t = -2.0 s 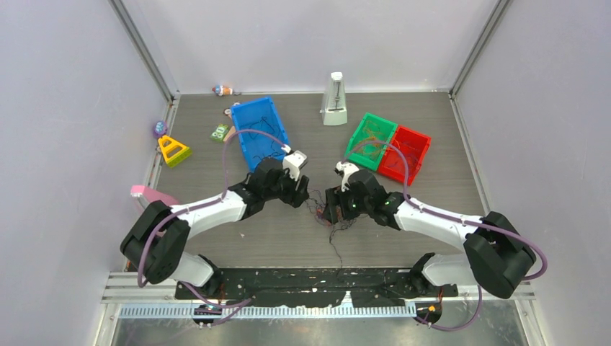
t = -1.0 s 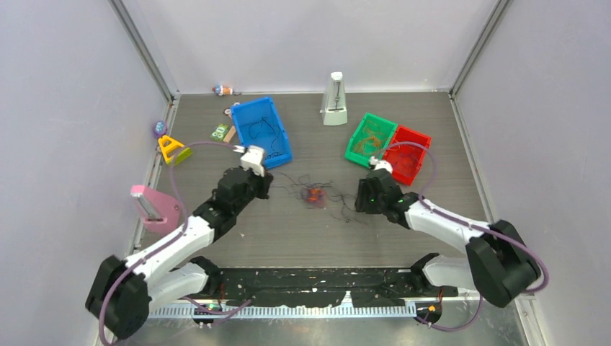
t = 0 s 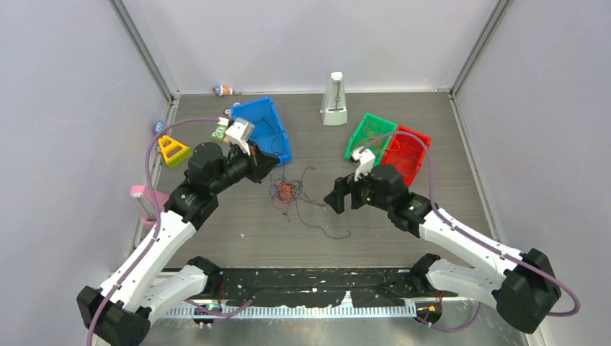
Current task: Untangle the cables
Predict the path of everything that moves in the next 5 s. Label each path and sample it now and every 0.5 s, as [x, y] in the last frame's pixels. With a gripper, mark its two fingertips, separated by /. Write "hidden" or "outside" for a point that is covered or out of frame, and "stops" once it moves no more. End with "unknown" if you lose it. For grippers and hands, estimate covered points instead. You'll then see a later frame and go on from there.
orange cable: [285, 192] [291, 193] [300, 191] [333, 201] [347, 205] [347, 205] [347, 205] [346, 205] stops
black cable: [307, 206] [315, 208] [323, 204] [348, 215] [359, 220] [359, 220] [359, 220] [358, 218] stops
purple cable: [284, 188] [287, 188] [293, 182] [301, 185] [310, 196] [314, 194] [317, 196] [321, 187] [325, 176] [329, 173] [334, 174]
purple cable: [291, 192] [294, 194] [307, 193] [337, 198] [349, 200] stops
robot's left gripper: [279, 158]/[279, 158] [286, 162]/[286, 162] [287, 149]/[287, 149] [236, 117]/[237, 117] [251, 133]/[252, 133] [279, 147]/[279, 147] [288, 150]/[288, 151] [276, 151]/[294, 160] [293, 168]/[309, 175] [331, 177]/[337, 183] [335, 186]/[335, 186]
robot's right gripper: [325, 198]/[345, 187] [294, 185]/[312, 170] [283, 182]/[300, 173] [347, 195]/[362, 196] [355, 191]/[377, 192] [329, 184]/[350, 171] [290, 187]/[306, 167] [296, 169]/[297, 169] [306, 126]/[307, 125] [312, 125]/[313, 125] [352, 116]/[353, 116]

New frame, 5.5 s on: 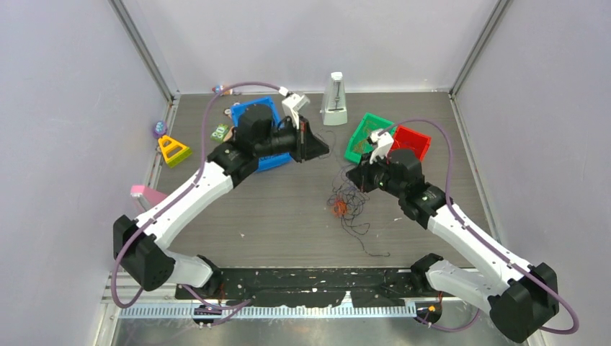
purple cable: [340, 175] [343, 167] [391, 147] [402, 139] [412, 132] [421, 132] [440, 117] [429, 117] [413, 136] [409, 147] [409, 150]
robot's left gripper: [330, 150]/[330, 150] [330, 159]/[331, 159] [380, 148]/[380, 148] [407, 145]/[416, 146] [388, 147]/[403, 150] [346, 141]/[362, 145] [322, 164]/[338, 170] [304, 168]/[321, 178] [290, 172]/[309, 183] stops
robot's right gripper: [347, 173]/[348, 173] [341, 165]/[342, 165] [406, 141]/[407, 142] [425, 136]/[426, 137] [435, 137]/[436, 137] [449, 126]/[450, 127] [450, 110]/[451, 111] [441, 117]/[442, 118] [428, 133]/[429, 133] [408, 155]/[411, 156] [410, 137]/[427, 145]

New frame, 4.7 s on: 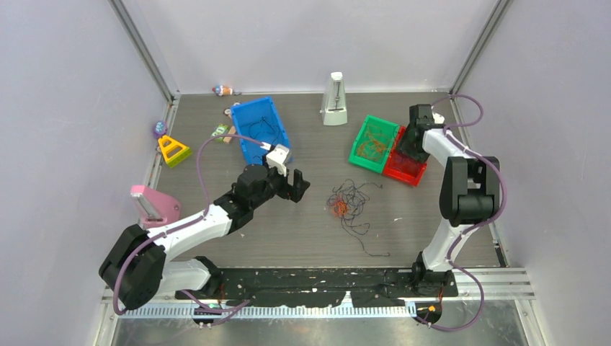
orange cable: [340, 207] [340, 207] [340, 207] [340, 207] [340, 207] [345, 199] [351, 189] [349, 182] [339, 183] [337, 185] [352, 181]
black cable: [355, 212] [355, 212] [355, 212] [355, 212] [355, 212] [354, 203] [348, 191] [335, 178] [324, 169] [317, 172] [283, 153]
purple cable: [349, 198] [349, 198] [349, 198] [349, 198] [349, 198] [358, 194] [367, 189] [363, 186] [342, 185] [340, 187] [360, 181]
robot's left gripper: [289, 171]/[309, 182] [289, 171]/[309, 182] [289, 171]/[309, 182] [301, 175]/[319, 188] [326, 186]/[338, 197] [340, 195]/[340, 195] [295, 175]/[296, 176] [280, 165]/[280, 165] [295, 143]/[295, 143] [293, 138]/[293, 138] [209, 107]/[209, 107]
robot's right gripper: [402, 153]/[417, 160] [409, 131]/[430, 141] [411, 138]/[428, 146] [384, 145]/[402, 149] [359, 194]/[374, 194] [364, 193]/[365, 193] [428, 161]/[429, 162] [420, 161]/[425, 163] [344, 177]/[368, 172] [312, 176]/[335, 170] [357, 192]/[377, 196]

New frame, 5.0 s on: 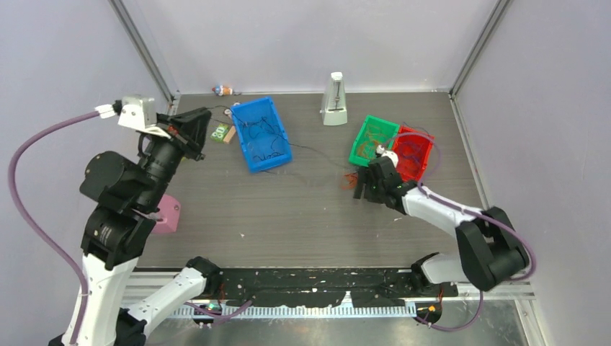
orange cable: [353, 180] [339, 196] [323, 197] [323, 197] [323, 197] [357, 202] [376, 201] [376, 192] [376, 184] [373, 180] [392, 187]
black cable: [284, 153] [273, 153] [278, 175] [277, 177] [274, 178] [264, 174] [278, 180] [301, 190] [313, 193] [318, 189] [292, 188]
purple cable: [364, 181] [328, 188] [312, 183] [310, 183] [309, 185] [346, 188] [369, 185] [366, 176] [363, 168] [361, 165] [389, 177]
robot's left gripper: [211, 107]/[212, 107] [229, 109]/[230, 109] [253, 132]/[253, 132] [242, 139]/[243, 139] [237, 140]/[238, 140] [195, 134]/[196, 134] [214, 140]/[214, 140] [248, 166]/[270, 171] [311, 176]/[326, 193] [337, 168]/[351, 184] [325, 169]/[325, 169]
robot's right gripper: [355, 192]/[376, 195] [366, 183]/[386, 187] [352, 179]/[377, 176] [324, 181]/[347, 173] [300, 180]/[322, 171] [350, 195]/[352, 194] [378, 186]/[379, 187] [375, 186]/[376, 186] [375, 165]/[376, 165] [370, 165]/[371, 165] [393, 164]/[394, 164]

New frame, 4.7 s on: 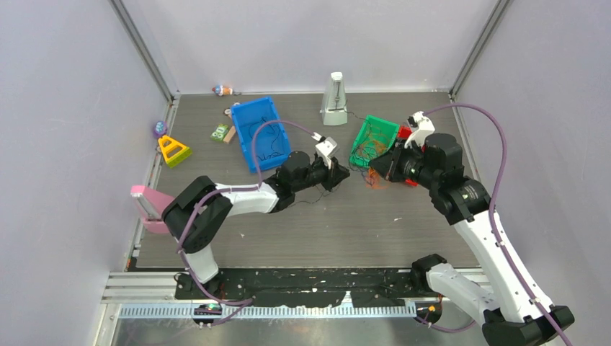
orange cable: [374, 178] [406, 195] [389, 199] [369, 202] [351, 205] [353, 205] [354, 203] [352, 206] [350, 210] [346, 215] [343, 217]
black cable: [316, 189] [273, 187] [255, 191] [253, 191] [251, 190] [248, 187] [246, 188] [253, 173] [260, 158] [267, 143] [264, 146]
purple cable: [361, 165] [411, 186] [383, 186] [357, 187] [336, 188] [337, 189] [338, 187] [337, 191] [335, 197] [334, 202] [333, 204]
robot's left gripper: [349, 172]/[350, 173] [289, 156]/[289, 156] [278, 176]/[279, 176] [241, 188]/[268, 196] [246, 185]/[270, 195] [254, 178]/[272, 186] [264, 191]/[264, 191] [275, 148]/[275, 149] [273, 90]/[273, 90] [269, 90]/[269, 90] [269, 95]/[270, 95]
robot's right gripper: [371, 162]/[372, 162] [414, 181]/[415, 181] [391, 187]/[392, 187] [352, 201]/[354, 201] [346, 194]/[348, 194] [347, 194]/[349, 194] [348, 191]/[349, 190] [350, 189]/[351, 189] [352, 187]/[354, 187] [341, 195]/[365, 191] [294, 148]/[312, 152]

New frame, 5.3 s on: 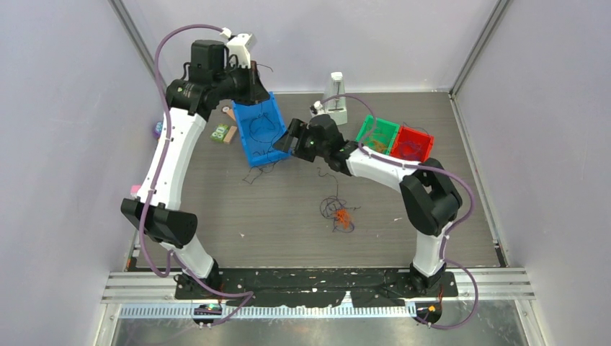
black cable: [263, 147] [263, 147] [265, 145] [264, 132] [263, 132] [264, 140] [264, 146] [269, 161] [270, 166] stops
blue bin: [262, 129] [262, 129] [262, 129] [262, 129] [262, 129] [263, 129] [265, 132] [271, 147] [272, 153] stops
robot's left gripper: [269, 95]/[270, 95] [266, 94]/[267, 94] [266, 94]/[267, 94] [260, 82]/[261, 83] [251, 84]/[251, 84] [262, 119]/[263, 119] [267, 136]/[267, 136] [263, 149]/[264, 149] [272, 139]/[273, 139] [275, 140]/[275, 140] [264, 130]/[279, 126]
robot's right gripper: [275, 146]/[291, 152] [270, 140]/[283, 148] [279, 146]/[280, 146] [280, 115]/[281, 115] [253, 93]/[253, 93] [258, 131]/[258, 131] [275, 148]/[275, 148] [282, 172]/[282, 172] [278, 157]/[278, 157] [275, 152]/[275, 152] [273, 161]/[274, 161]

